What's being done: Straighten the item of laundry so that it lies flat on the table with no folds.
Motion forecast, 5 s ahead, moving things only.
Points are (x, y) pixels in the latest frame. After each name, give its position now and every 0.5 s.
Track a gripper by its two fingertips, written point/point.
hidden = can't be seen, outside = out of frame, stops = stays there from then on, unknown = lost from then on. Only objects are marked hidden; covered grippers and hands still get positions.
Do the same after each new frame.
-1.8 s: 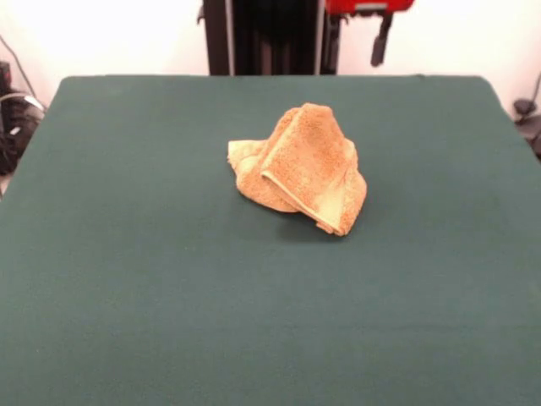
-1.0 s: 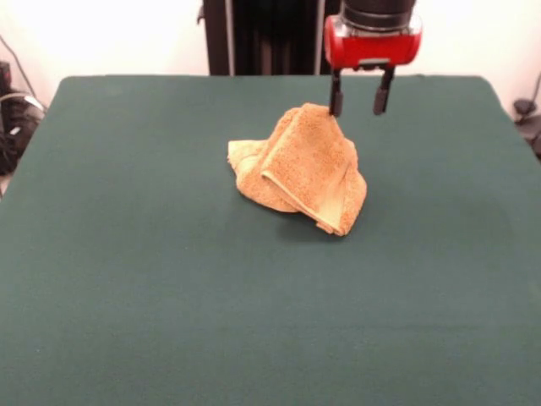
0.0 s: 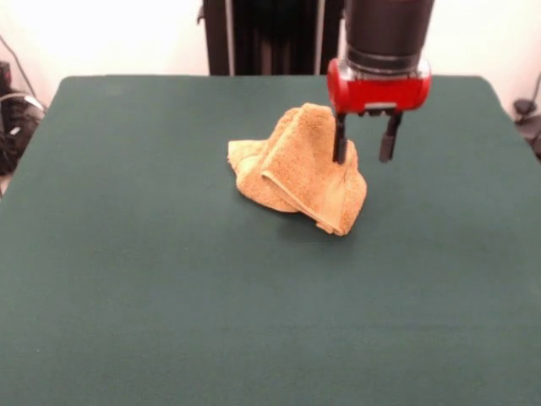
orange towel: (303, 168) (303, 168) (302, 167) (302, 168) (302, 168) (302, 168) (302, 165) (302, 157) (302, 163) stops
gripper: (378, 169)/(344, 170) (387, 200)/(355, 202) (366, 203)/(335, 204) (355, 201)/(322, 201) (353, 249)/(319, 248) (346, 259)/(314, 256) (337, 249)/(305, 244) (332, 225)/(300, 219) (336, 220)/(303, 214) (338, 218)/(306, 210) (339, 214)/(307, 207)

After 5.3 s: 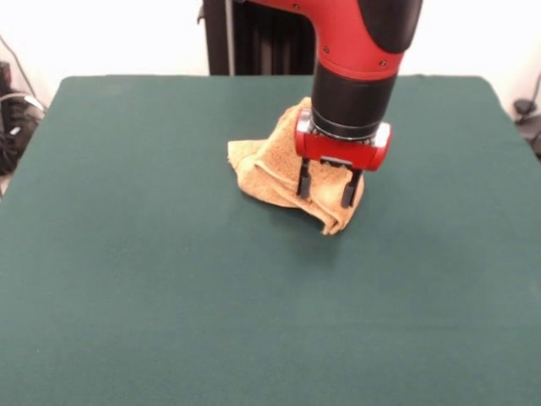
orange towel: (302, 165) (302, 167) (306, 170) (311, 171) (318, 169) (323, 169) (326, 163) (327, 156) stops
gripper: (339, 217)/(308, 209) (336, 226)/(305, 218) (340, 237)/(309, 229) (358, 242)/(327, 232) (384, 236)/(353, 227) (400, 235)/(369, 227) (407, 231)/(377, 221) (431, 210)/(404, 198) (445, 185)/(419, 173) (456, 145)/(432, 132) (456, 123)/(432, 110)

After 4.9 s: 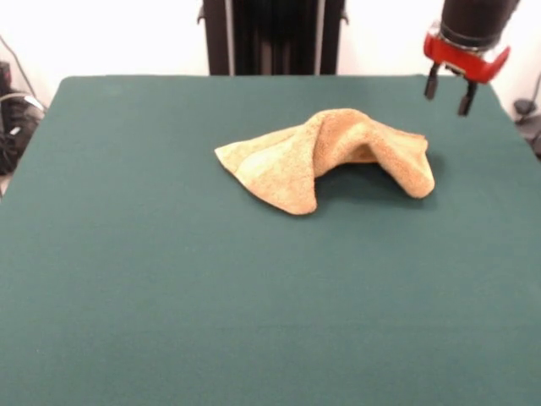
gripper: (455, 126)/(431, 113) (452, 125)/(426, 112) (461, 115)/(434, 102) (370, 94)/(346, 79) (292, 83)/(272, 67) (269, 111)/(250, 95) (276, 153)/(257, 138) (277, 162)/(258, 147) (274, 161)/(274, 161) (274, 161)/(274, 161) (270, 160)/(257, 151)

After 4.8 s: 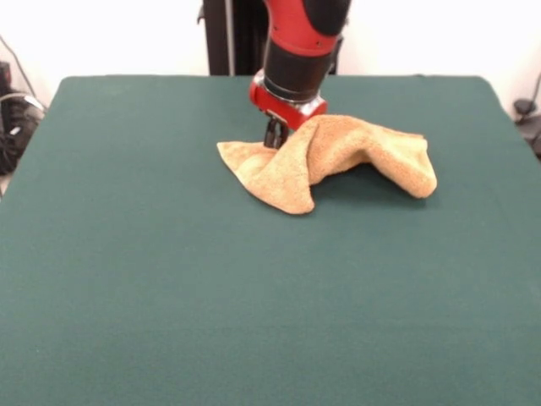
gripper: (273, 162)/(269, 159) (273, 163)/(253, 149) stops

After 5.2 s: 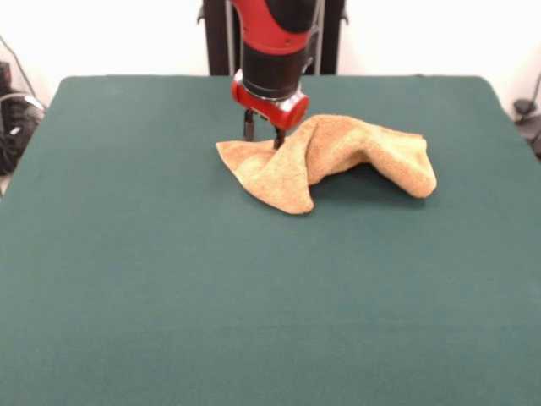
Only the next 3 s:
orange towel: (325, 159) (326, 159) (326, 159) (314, 156) (265, 146) (187, 122) (142, 102)
gripper: (273, 163)/(254, 150) (275, 164)/(261, 156) (269, 161)/(269, 161) (264, 159)/(264, 159) (220, 146)/(220, 146) (146, 88)/(145, 88) (85, 32)/(84, 32)

